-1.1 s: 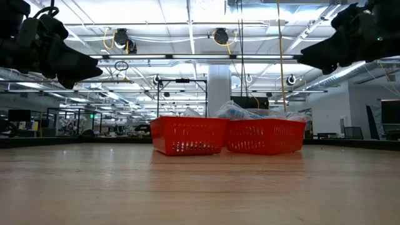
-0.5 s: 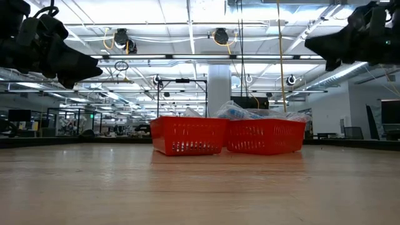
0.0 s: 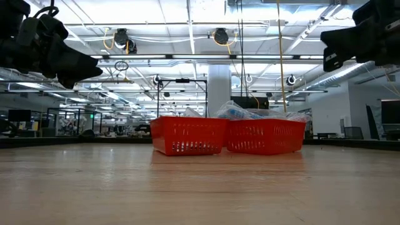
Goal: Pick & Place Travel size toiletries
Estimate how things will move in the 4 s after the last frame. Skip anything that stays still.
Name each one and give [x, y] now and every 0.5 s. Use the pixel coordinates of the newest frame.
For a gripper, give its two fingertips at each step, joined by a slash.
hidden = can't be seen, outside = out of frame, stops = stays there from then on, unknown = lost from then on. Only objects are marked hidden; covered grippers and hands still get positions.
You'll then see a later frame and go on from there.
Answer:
robot's right gripper: [319, 49]/[319, 49] [318, 62]/[318, 62] stops

